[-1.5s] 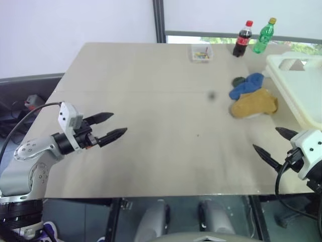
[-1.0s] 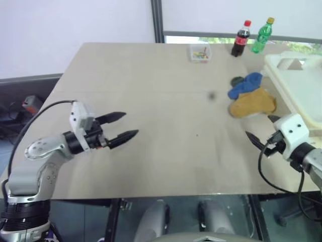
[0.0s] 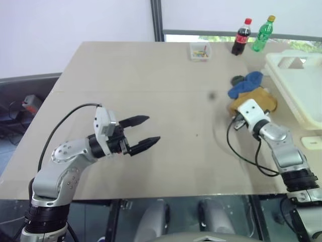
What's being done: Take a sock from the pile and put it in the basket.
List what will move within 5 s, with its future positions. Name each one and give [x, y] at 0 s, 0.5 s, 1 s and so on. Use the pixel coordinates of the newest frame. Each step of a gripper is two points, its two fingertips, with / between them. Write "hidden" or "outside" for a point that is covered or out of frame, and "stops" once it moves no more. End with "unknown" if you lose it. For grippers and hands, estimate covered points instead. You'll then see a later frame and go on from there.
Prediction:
mustard yellow sock: [253, 102] [206, 114] [159, 126] [160, 127] [161, 131] [164, 137] [173, 141] [182, 144] [186, 145] stops
left gripper: [149, 117]/[160, 137] [142, 121]/[154, 139] [134, 126]/[147, 141] [132, 131]/[146, 138] [139, 134]/[147, 137] [141, 135]/[144, 139] [149, 130]/[154, 138] [156, 124]/[164, 137] [155, 124]/[166, 138] [155, 122]/[167, 136] [155, 120]/[167, 135]
right gripper: [236, 110]/[242, 106] [191, 122]/[197, 117] [145, 134]/[151, 128] [166, 125]/[172, 118] [180, 125]/[182, 123] [190, 130]/[194, 126] [208, 121]/[214, 115] [225, 112]/[234, 103] [236, 102]/[243, 97] [230, 106]/[237, 100] [230, 105]/[235, 101]

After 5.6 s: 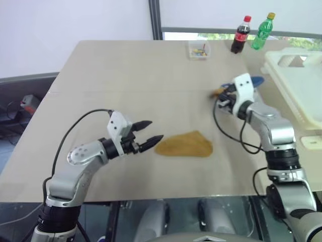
mustard yellow sock: [231, 97] [202, 109] [215, 104] [224, 101] [229, 99] [229, 98] [225, 97] [204, 101] [185, 110] [226, 99] [223, 91]
light grey sock: [240, 102] [210, 106] hidden hidden hidden hidden [221, 105] [203, 109] [182, 114] [224, 106] [223, 108]
blue sock: [243, 83] [243, 86] [246, 85] [250, 83] [252, 82] [252, 82] [252, 82] [250, 81] [251, 82] [256, 83] [254, 78]
blue sock: hidden [229, 97] [234, 95] [239, 92] [242, 91] [242, 91] [242, 91] [238, 91] [240, 91] [247, 92] [251, 87]
dark green sock: hidden [242, 89] [245, 88] [248, 87] [251, 86] [251, 86] [250, 86] [248, 85] [249, 86] [256, 87] [261, 82]
left gripper: [152, 122]/[164, 136] [142, 125]/[154, 136] [143, 125]/[155, 135] [144, 124]/[156, 135] [144, 124]/[156, 135] [144, 125]/[156, 136] [143, 125]/[156, 136] [137, 124]/[150, 133] [120, 124]/[134, 129] [124, 124]/[138, 130] [128, 121]/[141, 127]
right gripper: [218, 96]/[221, 92] [185, 112]/[189, 108] [197, 109]/[202, 104] [204, 107]/[210, 101] [209, 104]/[215, 98] [211, 98]/[215, 94] [209, 95]/[213, 91] [188, 100]/[191, 97] [166, 115]/[169, 112] [210, 98]/[213, 94] [211, 86]/[214, 83]

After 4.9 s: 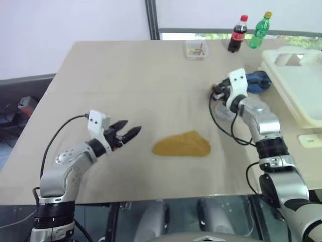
mustard yellow sock: [226, 93] [226, 89] [230, 87] [216, 82] [192, 105] [170, 113] [168, 115] [166, 116] [153, 107] [147, 103] [176, 121]
light grey sock: [228, 108] [228, 107] [235, 105] [241, 104] [239, 103] [240, 103] [240, 103] [240, 103] [241, 103] stops
left gripper: [128, 121]/[141, 127] [128, 120]/[142, 126] [128, 120]/[142, 126] [128, 120]/[141, 127] [127, 121]/[140, 127] [126, 122]/[140, 127] [142, 122]/[153, 124] [143, 120]/[145, 121] [137, 104]/[139, 105] [149, 93]/[151, 95] [183, 112]/[185, 115]
right gripper: [214, 89]/[217, 87] [216, 84]/[219, 81] [223, 81]/[226, 79] [218, 69]/[220, 67] [179, 107]/[183, 103] [153, 119]/[161, 111] [186, 107]/[193, 102] [190, 114]/[192, 111] [190, 119]/[196, 111] [195, 127]/[210, 109] [199, 125]/[216, 110]

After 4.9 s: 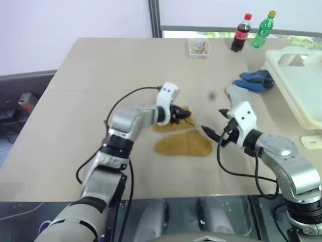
mustard yellow sock: [186, 145] [186, 145] [186, 145] [186, 145] [186, 145] [185, 144] [185, 144] [190, 143] [197, 143] stops
mustard yellow sock: [176, 121] [177, 120] [180, 128] [183, 136] [186, 142] [184, 142] [183, 141] [189, 141] [196, 141] stops
left gripper: [190, 112]/[191, 114] [155, 113]/[163, 118] [159, 123]/[164, 127] [163, 132]/[166, 135] [166, 141]/[168, 143] [160, 140]/[164, 145] [153, 140]/[160, 148] [173, 137]/[179, 145] [196, 138]/[201, 145] [203, 138]/[207, 146] [184, 137]/[190, 148]
right gripper: [201, 126]/[218, 110] [189, 120]/[205, 108] [195, 129]/[207, 120] [202, 137]/[209, 132] [206, 144]/[211, 142] [201, 143]/[205, 141] [196, 142]/[198, 140] [195, 142]/[198, 140] [203, 143]/[206, 140] [209, 144]/[220, 130] [199, 146]/[212, 130]

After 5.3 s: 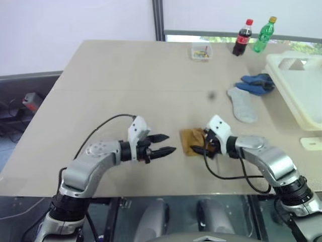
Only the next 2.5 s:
mustard yellow sock: [197, 143] [196, 142] [212, 134] [253, 113] [293, 93] [310, 85]
mustard yellow sock: [196, 142] [195, 141] [211, 133] [252, 112] [293, 92] [309, 84]
left gripper: [170, 137]/[177, 149] [169, 131]/[176, 143] [172, 125]/[179, 137] [178, 116]/[186, 127] [184, 107]/[193, 117] [186, 103]/[195, 113]
right gripper: [190, 147]/[203, 131] [190, 146]/[202, 132] [206, 137]/[218, 127] [247, 116]/[256, 109] [288, 96]/[295, 91] [302, 88]/[309, 84]

